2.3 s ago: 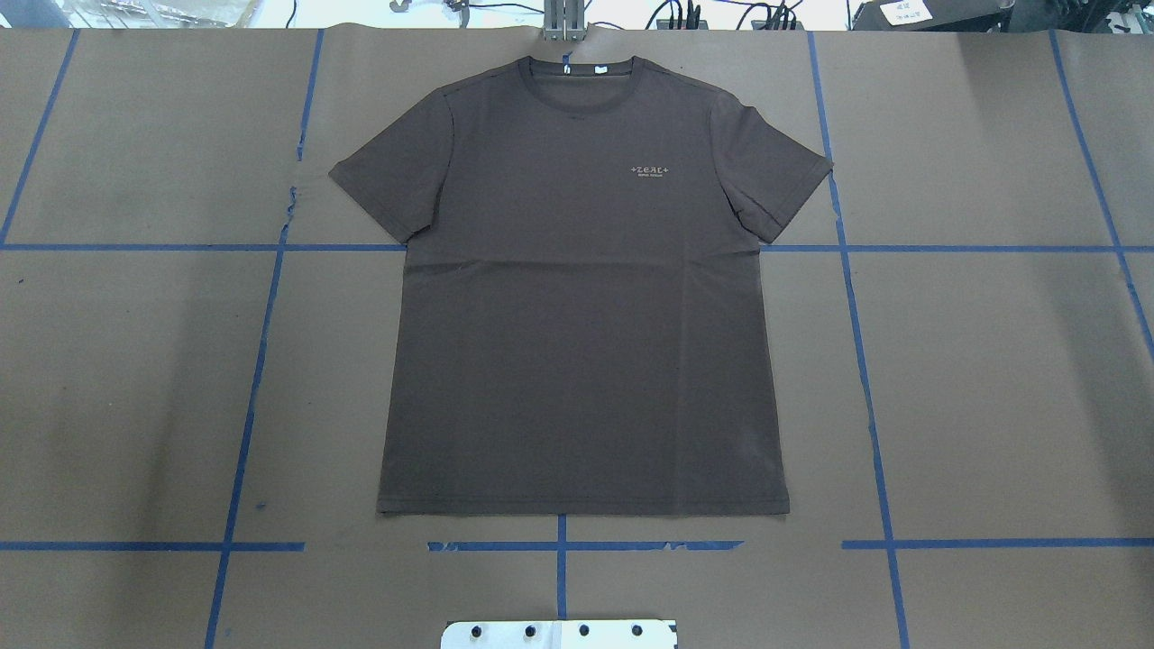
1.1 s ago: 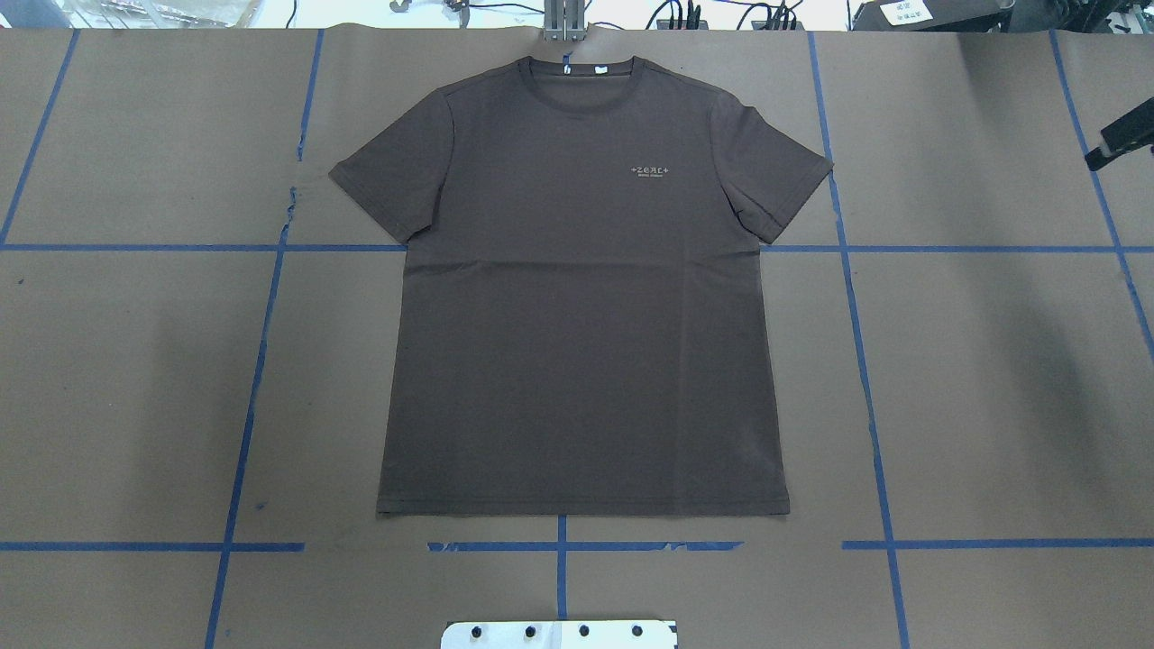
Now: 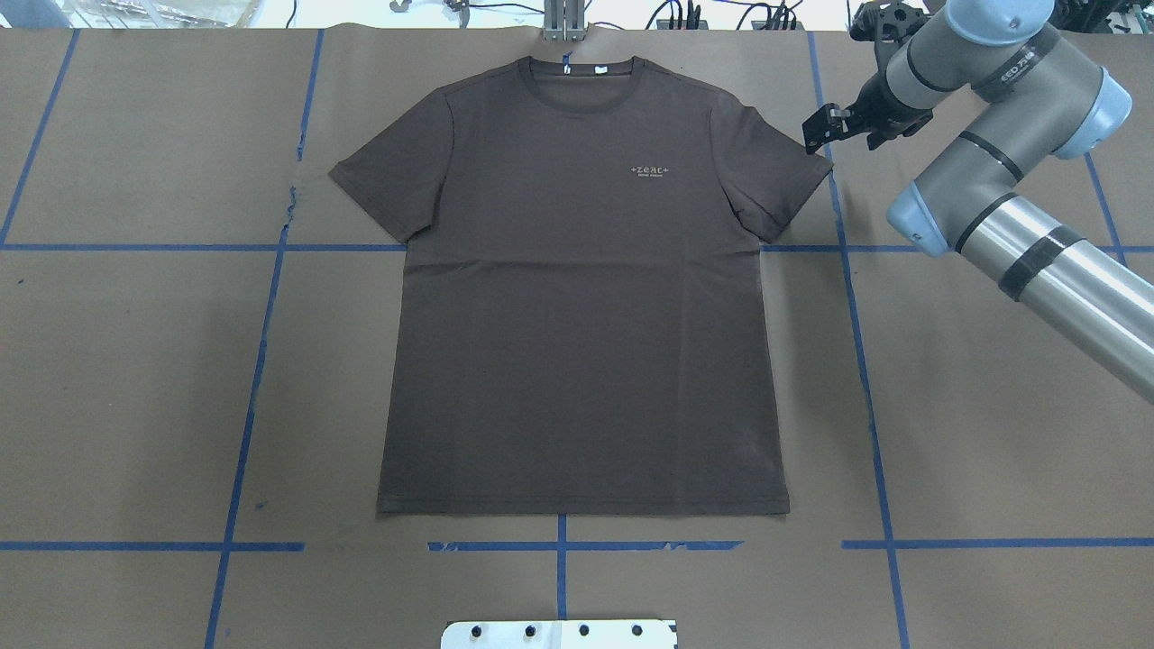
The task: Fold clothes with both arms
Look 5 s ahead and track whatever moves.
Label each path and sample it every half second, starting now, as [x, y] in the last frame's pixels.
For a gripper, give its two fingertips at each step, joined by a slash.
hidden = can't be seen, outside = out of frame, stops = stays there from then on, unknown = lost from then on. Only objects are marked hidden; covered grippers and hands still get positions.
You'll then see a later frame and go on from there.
robot's right gripper: [810, 150]/[867, 146] [807, 163]/[863, 159] [799, 166]/[854, 161] [802, 169]/[854, 164] [810, 167]/[831, 165] [815, 162]/[816, 162] [809, 165]/[830, 163] [798, 166]/[853, 161] [799, 169]/[853, 165] [803, 170]/[832, 168] [798, 158]/[800, 158]

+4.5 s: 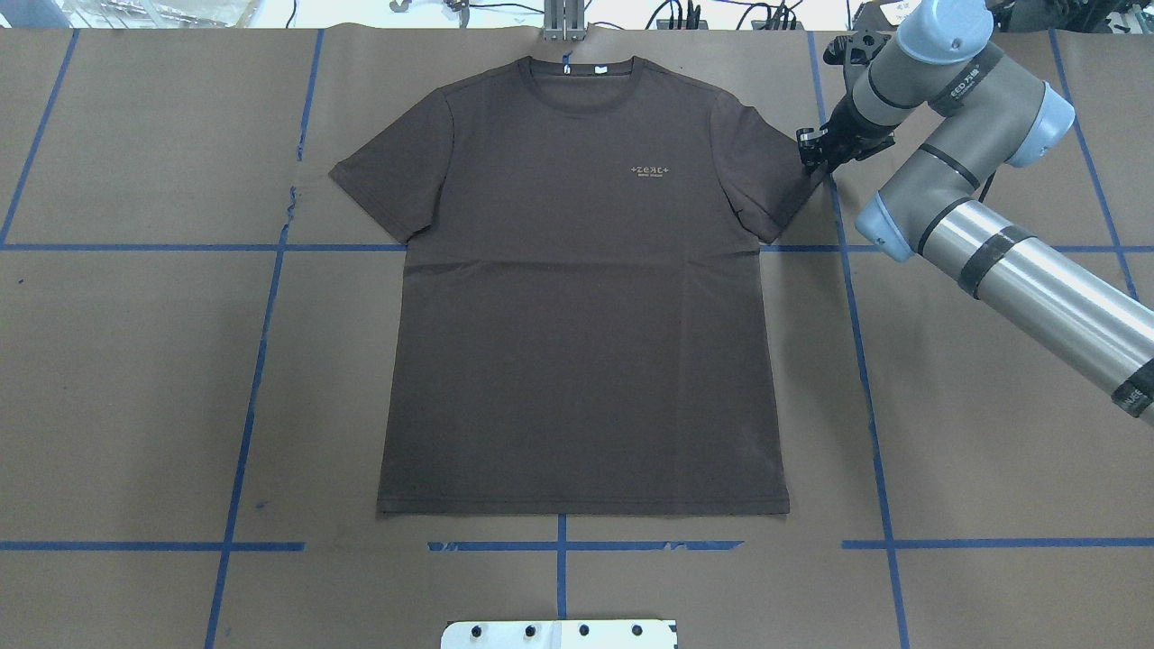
robot's left gripper: outside outside outside outside outside/[7, 73] [170, 123]/[236, 120] [270, 145]/[331, 134] [309, 165]/[367, 154] [307, 166]/[365, 158] [308, 170]/[366, 162] [320, 174]/[366, 169]
robot's right gripper: [805, 170]/[828, 168] [795, 155]/[796, 155] [700, 142]/[701, 142] [648, 154]/[657, 153] [625, 160]/[679, 156] [673, 177]/[741, 176] [716, 192]/[786, 194] stops

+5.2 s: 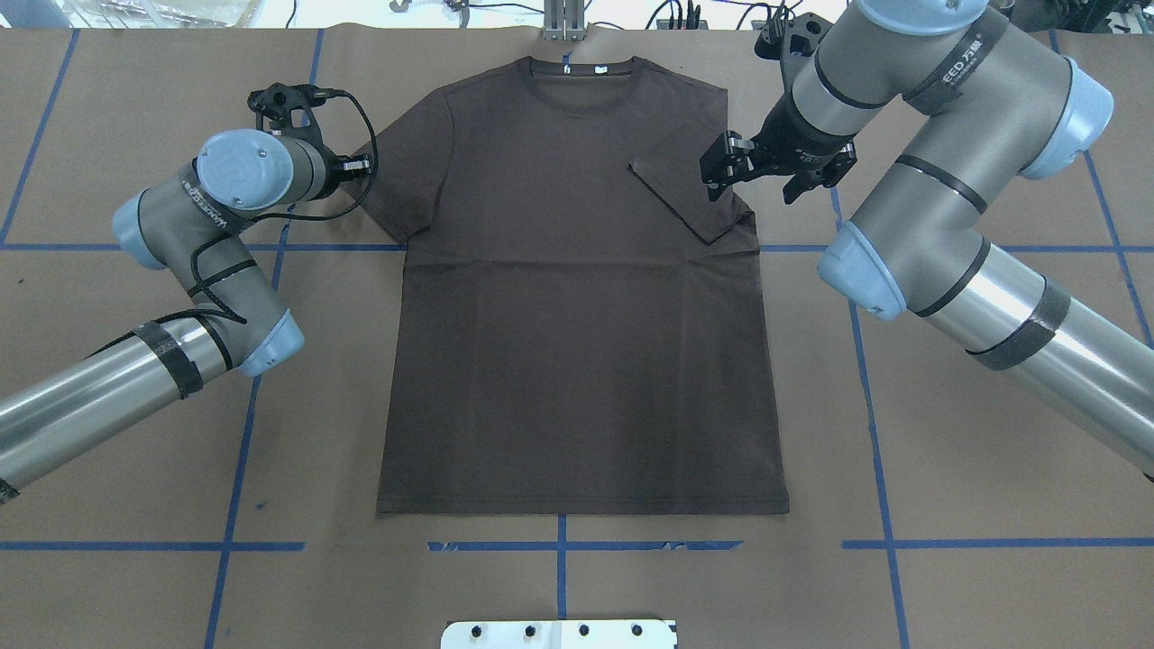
robot's left gripper: [323, 174]/[363, 169] [340, 170]/[360, 168] [366, 153]/[368, 153] [449, 115]/[450, 115] [504, 123]/[507, 122] [502, 136]/[549, 119] [439, 193]/[507, 179] [348, 235]/[423, 226] [335, 241]/[412, 231] stops
robot's right gripper: [713, 196]/[782, 198] [714, 195]/[783, 197] [715, 195]/[784, 196] [717, 194]/[786, 195] [717, 194]/[786, 196] [720, 196]/[789, 198] [740, 253]/[809, 256] [739, 411]/[807, 421] [756, 492]/[823, 502] [751, 501]/[819, 511] [754, 510]/[808, 517]

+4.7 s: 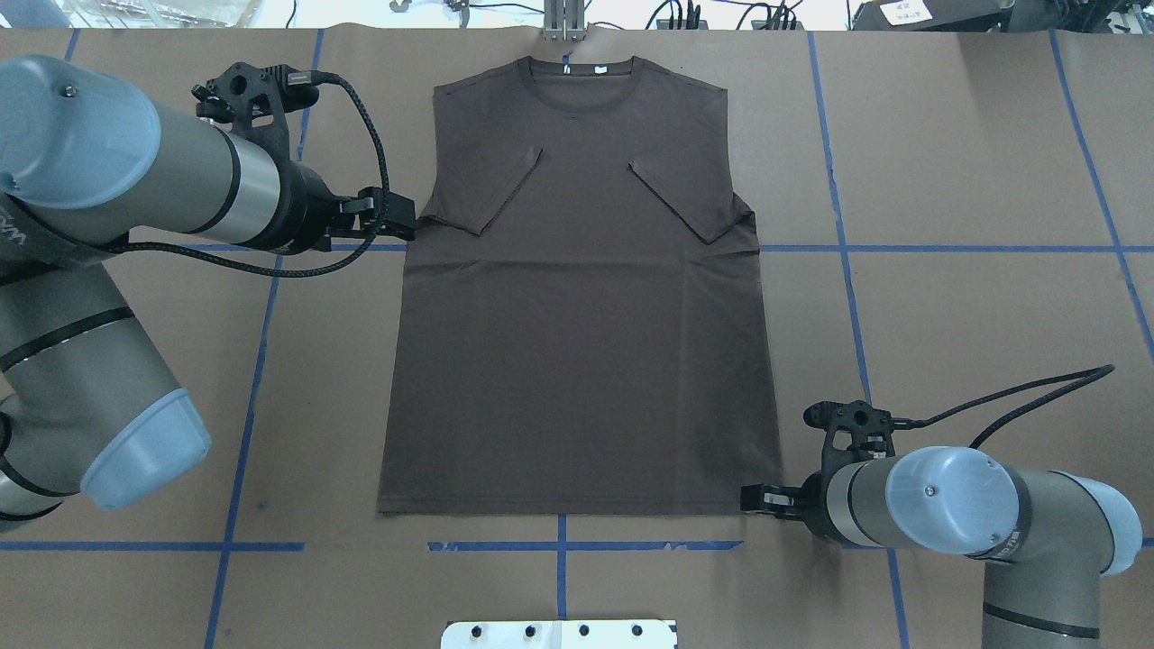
robot's left gripper: [333, 240]/[409, 231] [333, 240]/[409, 231] [332, 241]/[409, 231] [332, 241]/[409, 232] [331, 242]/[407, 233] [327, 248]/[402, 238] [335, 366]/[407, 338] [370, 500]/[434, 463] [357, 512]/[418, 477] [354, 517]/[414, 483] [356, 522]/[411, 491]
robot's right gripper: [751, 504]/[817, 513] [755, 512]/[806, 519] [755, 514]/[804, 520] [758, 514]/[796, 519] [770, 512]/[779, 513] [770, 509]/[772, 509] [764, 499]/[765, 499] [765, 483]/[766, 484] [767, 478]/[769, 478] stops

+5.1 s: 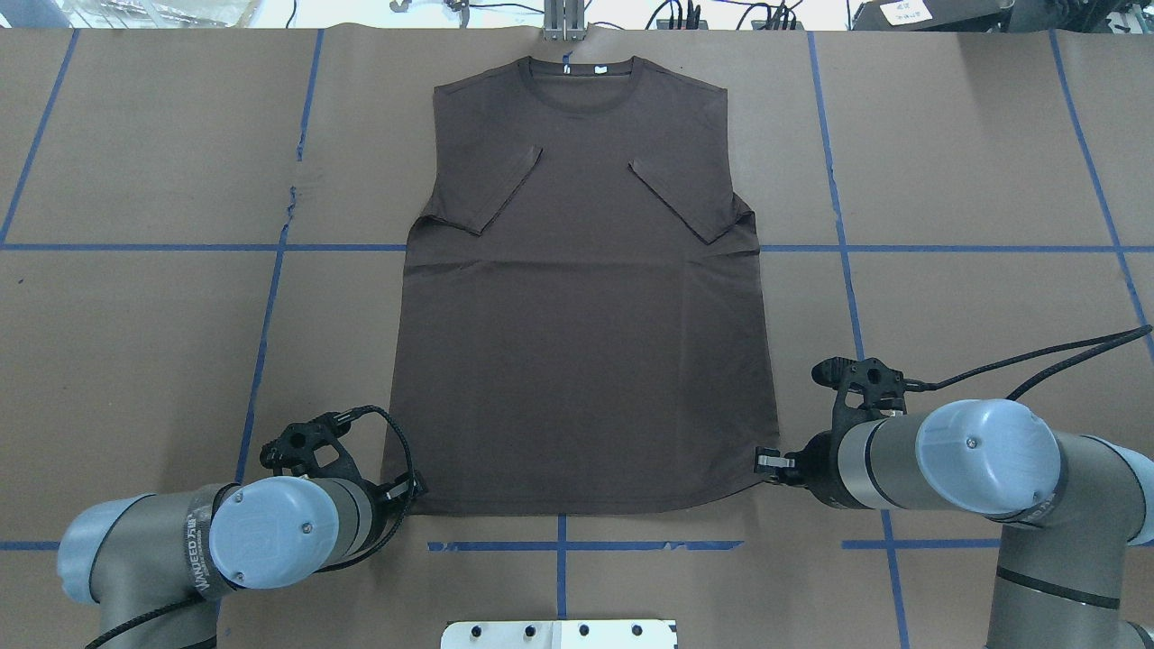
dark brown T-shirt: [582, 296] [582, 296] [577, 299] [577, 302] [566, 356] [560, 392] [554, 368] [549, 329] [543, 290] [537, 273] [537, 264]
robot's left gripper: [356, 521]/[410, 492] [372, 517]/[400, 502] [388, 511]/[394, 508] [397, 507]/[399, 506] [370, 579]/[372, 578] [363, 638]/[365, 637] [345, 516]/[347, 515] [331, 378]/[332, 377] [334, 267]/[336, 266] [323, 211]/[324, 211] [346, 183]/[347, 183]
robot's right gripper: [769, 475]/[771, 475] [770, 475]/[771, 475] [770, 473]/[772, 473] [770, 477]/[771, 478] [795, 520]/[797, 520] [813, 575]/[815, 575] [745, 444]/[747, 444] [725, 282]/[726, 282] [714, 204]/[715, 205] [710, 160]/[710, 160] [699, 144]/[700, 145]

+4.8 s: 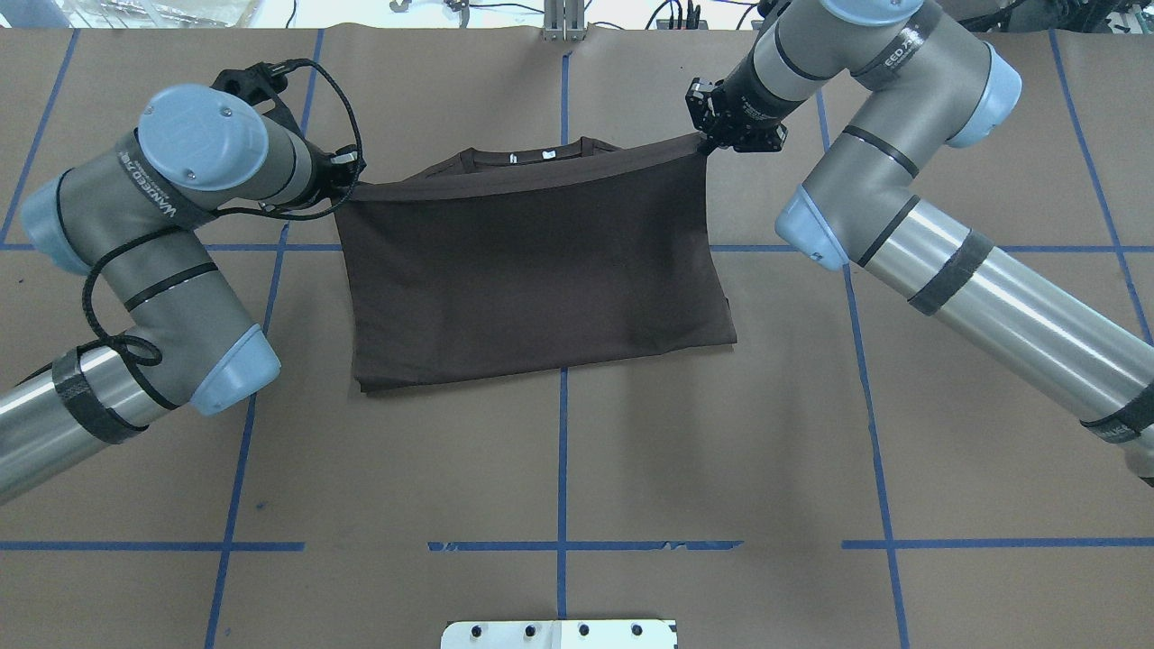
dark brown T-shirt: [536, 265] [540, 262] [540, 258] [539, 256] [541, 259] [543, 263] [543, 263] [543, 263] [543, 263] [544, 266] [616, 343]
robot's left gripper: [334, 191]/[336, 190] [356, 176]/[358, 176] [351, 164]/[352, 163] [353, 162]/[354, 161] [353, 166]/[359, 162] [333, 173]/[389, 144] [338, 167]/[399, 134] stops
robot's right gripper: [703, 149]/[704, 149] [700, 141]/[701, 141] [695, 133]/[696, 134] [688, 127]/[689, 127] [686, 131]/[689, 133] [677, 149]/[726, 174] [690, 269]/[748, 291] [701, 315]/[749, 330] [718, 319]/[735, 325] [731, 325]/[731, 326] [767, 404]/[767, 404]

